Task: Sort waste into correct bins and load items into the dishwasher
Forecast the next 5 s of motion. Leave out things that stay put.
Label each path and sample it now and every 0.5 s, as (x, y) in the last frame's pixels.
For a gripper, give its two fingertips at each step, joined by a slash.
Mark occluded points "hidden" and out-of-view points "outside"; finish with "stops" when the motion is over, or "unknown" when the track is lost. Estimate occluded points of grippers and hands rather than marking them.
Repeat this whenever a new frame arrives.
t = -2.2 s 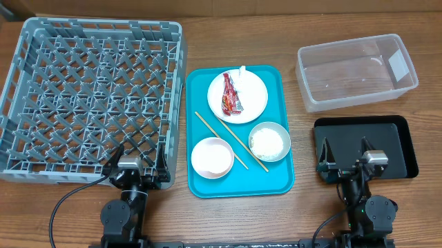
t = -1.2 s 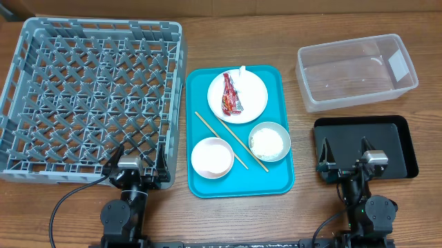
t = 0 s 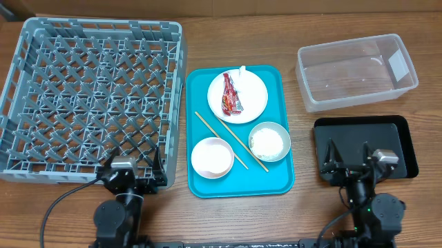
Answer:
red wrapper: (231, 96) (231, 96) (231, 96) (231, 96) (231, 96) (235, 86) (279, 50) (336, 64) (333, 86) stops
robot's left gripper: (120, 150)/(157, 149) (115, 146)/(154, 142) (121, 139)/(159, 134) (124, 138)/(161, 133) stops
robot's right gripper: (331, 140)/(365, 143) (325, 119)/(360, 123) (299, 89)/(328, 95) (238, 87)/(264, 82) (232, 99)/(249, 98) (239, 108)/(239, 108) (301, 54)/(301, 54) (334, 64)/(353, 73) (281, 59)/(304, 64) (235, 74)/(257, 74) (236, 83)/(251, 84)

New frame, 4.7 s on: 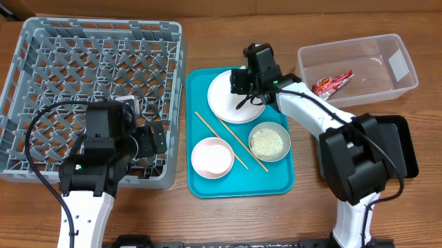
wooden chopstick: (242, 143) (242, 143) (242, 143) (242, 143) (242, 143) (242, 143) (242, 143) (242, 143) (240, 145) (237, 147) (234, 148)
robot's right gripper: (233, 79)/(254, 79) (239, 84)/(249, 85) (237, 87)/(248, 87) (249, 93)/(250, 93) (326, 63)/(330, 65) (317, 80)/(334, 85) (255, 132)/(273, 131) (255, 153)/(267, 150) (247, 153)/(259, 148) (252, 154)/(256, 153) (252, 154)/(259, 152)

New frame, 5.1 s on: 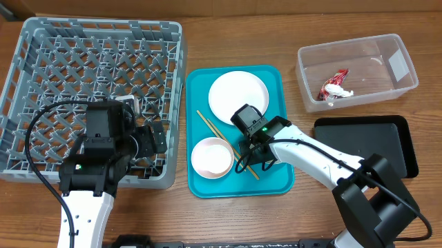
grey bowl: (269, 145) (278, 142) (316, 128) (347, 128) (364, 128) (373, 127) (377, 125) (382, 123) (323, 118) (268, 93) (256, 93)
white rice: hidden hidden (317, 132) (351, 138) (360, 152) (364, 158) stops
robot's right gripper: (254, 155)/(258, 154) (255, 148)/(255, 148) (302, 114)/(302, 114) (342, 117)/(342, 117) (365, 118)/(365, 118) (389, 119)/(389, 119) (390, 116)/(390, 116) (387, 114)/(387, 114) (318, 109)/(318, 109) (258, 98)/(258, 98) (245, 93)/(245, 93)

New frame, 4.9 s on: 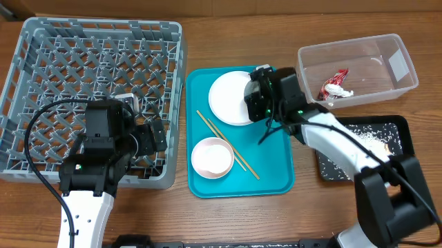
grey bowl: (258, 92) (250, 96) stops
white cup: (217, 158) (217, 158) (217, 158) (217, 158) (220, 158) (219, 147) (238, 107) (251, 85) (249, 84) stops
robot's left gripper: (126, 134)/(163, 128) (126, 134)/(163, 128) (126, 134)/(163, 128) (126, 133)/(163, 128) (126, 133)/(163, 128) (126, 133)/(163, 128) (136, 130)/(170, 126) (200, 85)/(212, 96) (227, 90)/(228, 107) (228, 83)/(236, 96) (235, 77)/(244, 95)
robot's right gripper: (247, 98)/(247, 98) (236, 101)/(239, 100) (237, 104)/(256, 98) (252, 129)/(274, 126) (229, 160)/(246, 156) (232, 146)/(232, 146) (255, 102)/(255, 102) (257, 89)/(257, 89) stops

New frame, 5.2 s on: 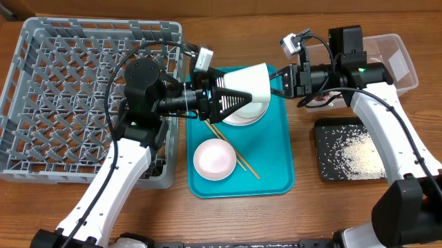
white cup: (247, 84) (238, 91) (208, 96) (178, 101) (141, 115) (104, 134) (110, 138) (114, 143) (114, 143) (114, 142) (112, 140)
robot's left gripper: (244, 83)/(251, 98) (244, 83)/(251, 97) (243, 85)/(249, 96) (192, 79)/(205, 82) (104, 123)/(127, 114) (93, 137)/(115, 127) (98, 140)/(123, 128) (95, 138)/(123, 124) (125, 139)/(125, 139) (112, 141)/(112, 141) (97, 134)/(111, 129)
robot's right gripper: (257, 87)/(257, 87) (246, 93)/(246, 93) (246, 93)/(246, 93) (272, 101)/(273, 101) (303, 101)/(304, 102) (304, 103)/(305, 103) (304, 104)/(305, 104) stops

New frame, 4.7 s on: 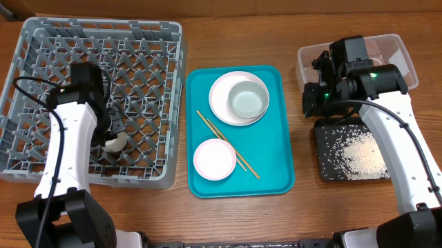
pink bowl: (215, 159) (215, 159) (215, 159) (215, 159) (215, 154) (202, 130) (166, 96) (127, 67) (121, 69) (118, 72) (119, 72)
wooden chopstick: (222, 141) (222, 141) (222, 141) (222, 141) (230, 139) (234, 141) stops
wooden chopstick: (233, 149) (233, 149) (233, 149) (233, 149) (240, 138) (244, 131) stops
robot's left gripper: (108, 138)/(109, 137) (97, 120)/(112, 114) (168, 108)/(185, 111) (227, 137)/(240, 147) (231, 164)/(233, 165) (228, 154)/(228, 154) (174, 89)/(174, 89) (131, 71)/(131, 71) (121, 79)/(121, 79) (119, 74)/(119, 74) (117, 74)/(117, 74)
robot's right gripper: (304, 106)/(306, 106) (310, 105)/(318, 107) (349, 106)/(363, 112) stops

